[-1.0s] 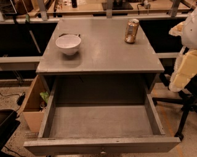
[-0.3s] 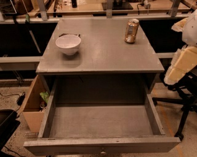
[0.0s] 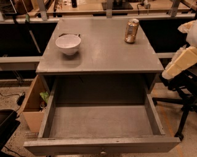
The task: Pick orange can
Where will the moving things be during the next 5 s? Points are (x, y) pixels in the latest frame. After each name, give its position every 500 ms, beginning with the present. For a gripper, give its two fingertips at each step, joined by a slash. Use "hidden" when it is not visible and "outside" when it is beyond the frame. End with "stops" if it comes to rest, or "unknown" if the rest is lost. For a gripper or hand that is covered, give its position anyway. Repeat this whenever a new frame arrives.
robot gripper: (165, 76)/(179, 29) (153, 57)/(176, 23) (148, 49)/(174, 19) (144, 45)/(171, 18) (139, 41)/(165, 17) (134, 37)/(159, 16) (129, 35)/(153, 18) (125, 34)/(148, 20) (121, 32)/(137, 21) (123, 30)/(129, 24) (123, 29)/(127, 24)

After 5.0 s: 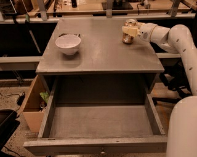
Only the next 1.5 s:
orange can: (129, 31) (128, 29) (129, 19) (131, 10)
robot gripper: (123, 29)/(127, 24) (122, 26)/(126, 22) (123, 15)/(127, 11) (125, 6)/(128, 2)

